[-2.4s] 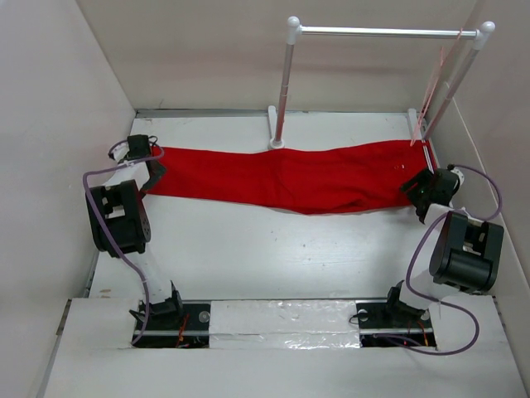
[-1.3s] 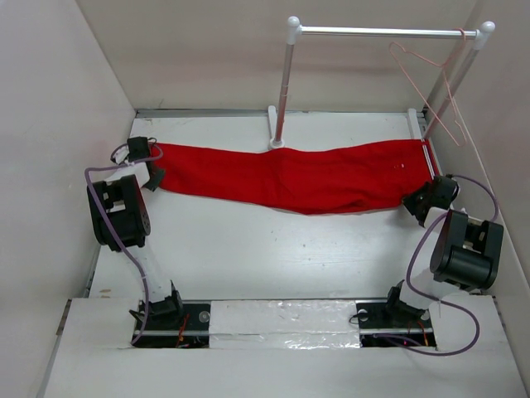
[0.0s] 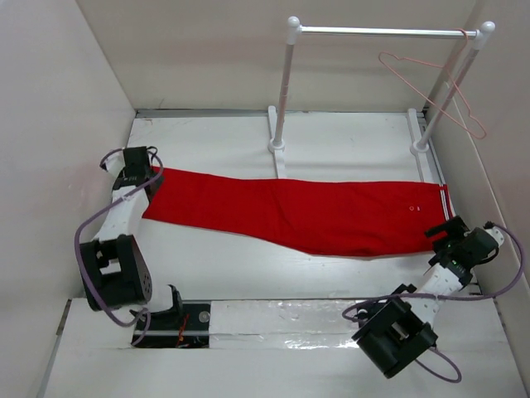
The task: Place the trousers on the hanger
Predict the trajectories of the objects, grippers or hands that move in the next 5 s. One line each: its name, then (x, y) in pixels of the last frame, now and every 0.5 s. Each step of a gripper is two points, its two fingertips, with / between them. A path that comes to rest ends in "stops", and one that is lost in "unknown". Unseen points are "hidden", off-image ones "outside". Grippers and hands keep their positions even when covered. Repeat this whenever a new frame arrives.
red trousers: (313, 212) (303, 212) (301, 210) (274, 208) (269, 208) (299, 200) (298, 199) (275, 202) (251, 215) (247, 223) (247, 223)
robot's left gripper: (147, 195)/(155, 183) (249, 184)/(251, 183) (266, 213)/(268, 213) (261, 220)/(263, 220) (266, 230)/(269, 230) (322, 230)/(325, 230) (309, 211)/(314, 211) (224, 171)/(228, 169) (170, 178)/(175, 175) (205, 189)/(214, 184) (227, 198)/(235, 193)
robot's right gripper: (432, 227)/(446, 248) (433, 234)/(443, 255) (433, 225)/(433, 225) (364, 194)/(364, 194) (352, 150)/(352, 150) (403, 127)/(403, 127) (376, 127)/(376, 127) (289, 122)/(289, 122) (173, 200)/(188, 183) (251, 186)/(251, 186) (312, 197)/(312, 197)

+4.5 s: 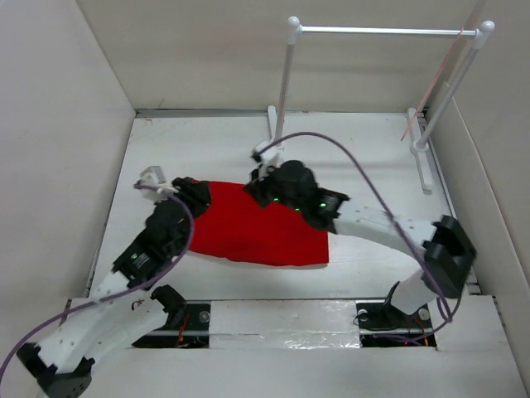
pink wire hanger: (431, 87) (431, 87) (430, 87) (430, 86) (431, 87) (431, 87) (431, 87) (437, 83) (435, 81) (435, 79) (404, 116)
robot's left gripper: (198, 187)/(207, 182) (230, 197)/(238, 192) (204, 202)/(210, 196) (259, 217)/(265, 215) (237, 203)/(245, 199) (274, 187)/(276, 187) (275, 191)/(282, 192) (277, 192)/(284, 194) (278, 193)/(285, 194) (280, 194)/(287, 195) (311, 169)/(324, 174)
robot's right gripper: (241, 190)/(241, 190) (311, 198)/(311, 198) (317, 177)/(317, 177) (315, 228)/(315, 228) (325, 233)/(325, 233) (371, 139)/(371, 139) (438, 80)/(463, 87) (420, 96)/(428, 98) (420, 106)/(420, 106) (426, 98)/(426, 98) (381, 155)/(381, 155)

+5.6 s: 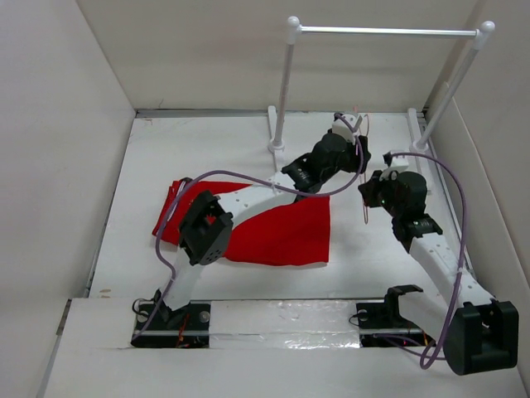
red trousers: (247, 223) (247, 223) (247, 223) (247, 223) (247, 223) (247, 223) (254, 222) (277, 218) (282, 218) (287, 218) (287, 218)
pink wire hanger: (364, 164) (362, 172) (356, 182) (331, 209) (329, 213) (327, 217) (322, 218) (307, 215) (297, 219) (288, 223) (287, 224)
robot's left gripper: (353, 150)/(369, 155) (355, 144)/(366, 148) (356, 152)/(359, 153) (327, 187)/(330, 187) (328, 203)/(330, 203) (315, 201)/(318, 201) (310, 198)/(312, 197) (291, 194)/(293, 194) (271, 194)/(274, 194) (279, 202)/(282, 202) (280, 200)/(283, 200)
robot's right gripper: (359, 185)/(359, 185) (355, 194)/(355, 194) (352, 198)/(356, 197) (357, 201)/(358, 201) (329, 223)/(336, 220) (320, 232)/(328, 230) (328, 220)/(328, 220) (360, 208)/(360, 208) (368, 209)/(368, 209) (365, 209)/(365, 209) (364, 205)/(369, 205)

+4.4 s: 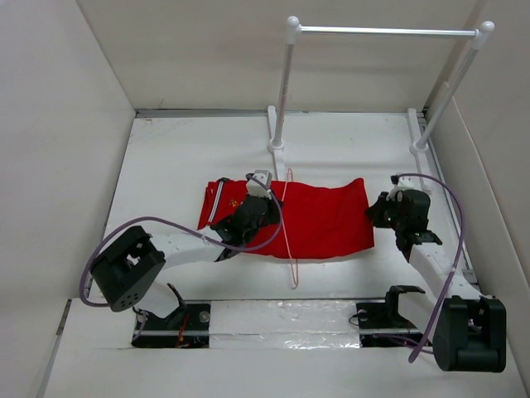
red trousers: (287, 218) (287, 218) (287, 218) (292, 217) (299, 212) (299, 208) (314, 184) (355, 148) (364, 131) stops
pink wire hanger: (288, 223) (287, 224) (288, 221) (294, 215) (301, 199) (307, 183) (329, 152) (362, 105) (378, 82) (384, 80) (387, 88)
robot's left gripper: (279, 201)/(282, 201) (279, 200)/(282, 201) (285, 198)/(288, 198) (291, 184)/(294, 184) (293, 180)/(296, 180) (307, 144)/(326, 148) (280, 125)/(304, 130) (273, 155)/(292, 159) (269, 188)/(287, 191) (270, 192)/(287, 195) (267, 193)/(285, 196)
robot's right gripper: (365, 210)/(365, 210) (365, 206)/(366, 206) (335, 200)/(335, 200) (284, 220)/(295, 213) (283, 209)/(283, 209) (291, 192)/(291, 192) (313, 157)/(313, 157) (350, 96)/(350, 96) (368, 72)/(368, 72) (374, 73)/(374, 73) (379, 79)/(381, 85)

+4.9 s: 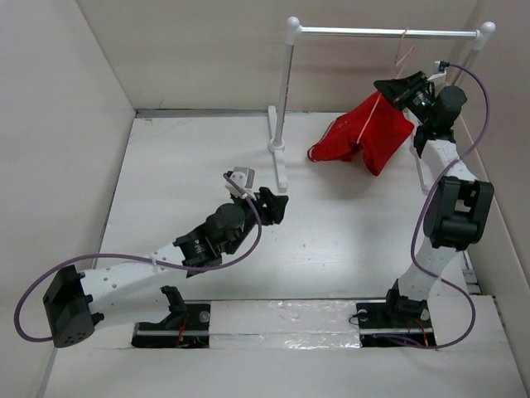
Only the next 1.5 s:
robot's left gripper: (269, 193)/(286, 196) (264, 188)/(284, 191) (256, 183)/(278, 184) (241, 199)/(261, 198)
robot's right gripper: (376, 82)/(376, 83) (397, 74)/(409, 82) (400, 121)/(417, 130) (359, 178)/(375, 182)

